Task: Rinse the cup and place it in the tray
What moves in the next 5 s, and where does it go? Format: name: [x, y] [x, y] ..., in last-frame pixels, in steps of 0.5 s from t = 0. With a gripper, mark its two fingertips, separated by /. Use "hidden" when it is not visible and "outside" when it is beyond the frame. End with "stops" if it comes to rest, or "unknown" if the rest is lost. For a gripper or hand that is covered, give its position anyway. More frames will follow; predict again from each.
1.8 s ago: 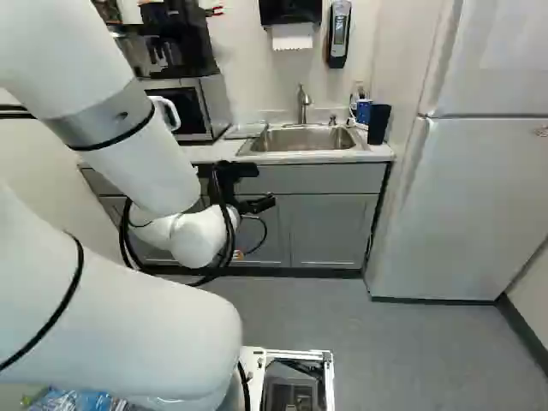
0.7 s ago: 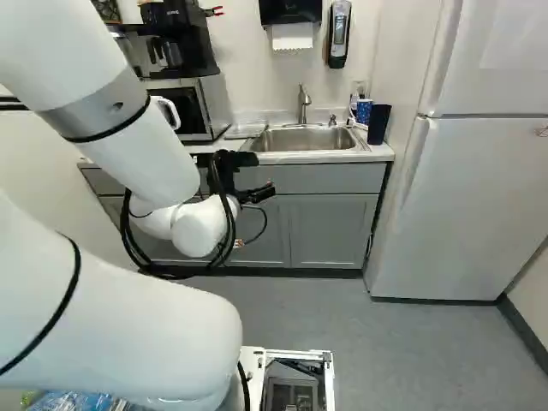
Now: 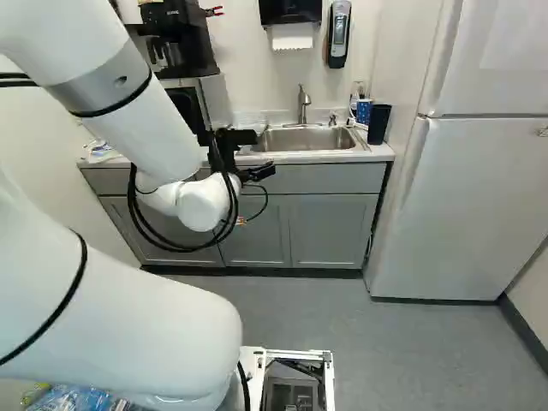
black gripper with orange tips: [218, 164]/[271, 164] [217, 154]/[270, 153] [216, 144]/[269, 143] [215, 136]/[267, 135] [214, 128]/[266, 127] [213, 119]/[265, 118] [211, 110]/[264, 109] [210, 102]/[262, 102] [210, 95]/[262, 94] [209, 88]/[261, 88] [209, 86]/[261, 86]

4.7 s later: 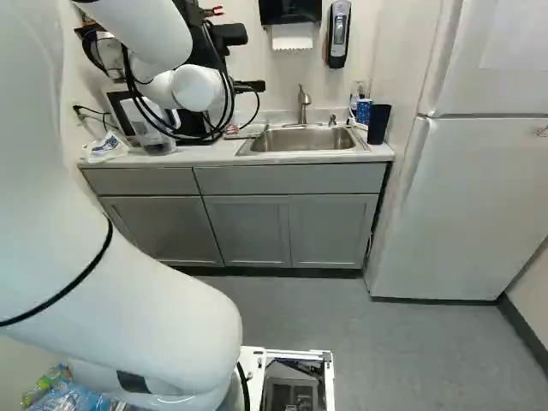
dark plastic cup: [378, 124] [379, 125] [379, 125] [379, 126] [379, 129] [369, 132] [345, 134] [337, 140] stops
metal faucet handle: [301, 90] [301, 90] [300, 90] [299, 90] [294, 91] [278, 92] [253, 94] [238, 97] stops

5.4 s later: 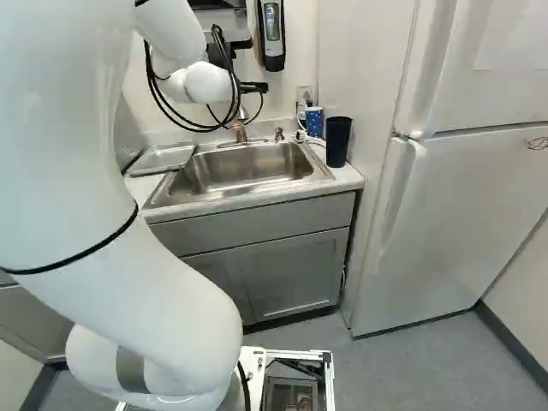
black gripper with orange tips: [219, 88]/[265, 87] [224, 91]/[266, 91] [228, 93]/[268, 93] [230, 93]/[268, 94] [231, 91]/[267, 91] [231, 89]/[266, 89] [229, 89]/[266, 89] [225, 89]/[264, 89] [220, 90]/[262, 90] [216, 91]/[261, 92] [211, 97]/[259, 98]

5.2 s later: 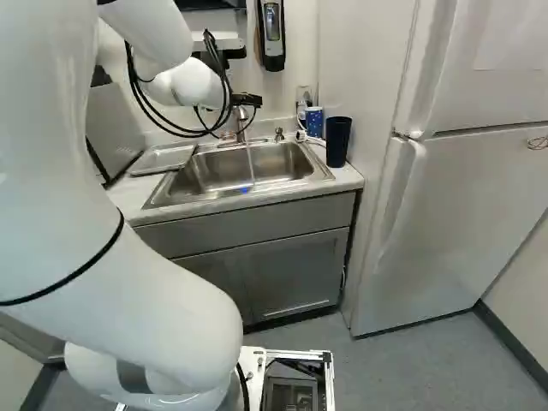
black gripper with orange tips: [209, 101]/[259, 102] [207, 122]/[259, 122] [207, 147]/[258, 146] [208, 154]/[258, 153] [208, 154]/[257, 153] [206, 147]/[256, 149] [205, 134]/[255, 143] [209, 119]/[257, 135] [215, 105]/[262, 127] [225, 97]/[268, 122] [234, 92]/[275, 119]

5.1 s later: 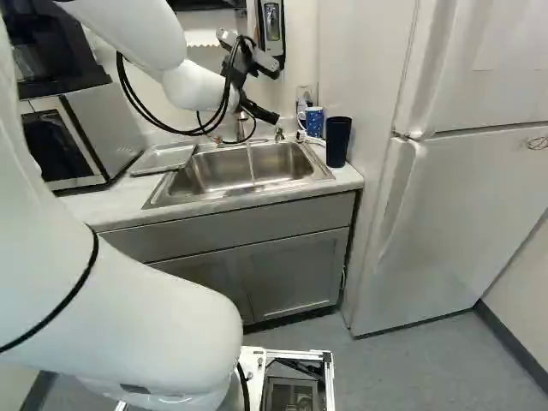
black gripper with orange tips: [235, 92]/[277, 118] [244, 90]/[285, 112] [257, 98]/[296, 112] [272, 108]/[308, 117] [287, 119]/[319, 128] [299, 128]/[329, 140] [306, 136]/[334, 150] [315, 136]/[341, 149] [325, 134]/[348, 146] stops

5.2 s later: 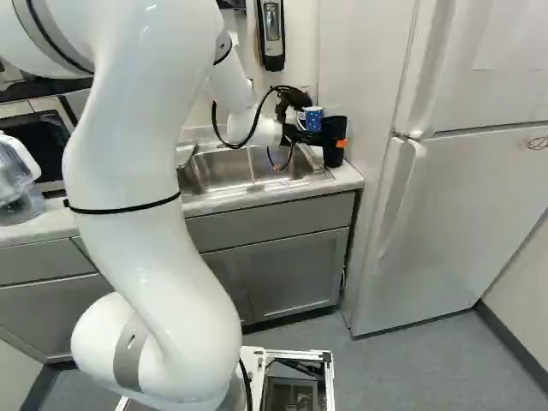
dark plastic cup: [334, 141] [328, 131] [321, 125] [314, 120] [305, 116] [296, 112] [287, 114] [281, 118] [282, 117] [285, 120] [286, 126]
black gripper with orange tips: [326, 134]/[347, 143] [321, 125]/[342, 134] [313, 119]/[334, 127] [305, 116]/[327, 122] [297, 113]/[319, 117] [287, 110]/[309, 112] [278, 113]/[301, 113] [273, 117]/[295, 116] [274, 116]/[296, 115] [276, 118]/[299, 117] [277, 123]/[300, 122]

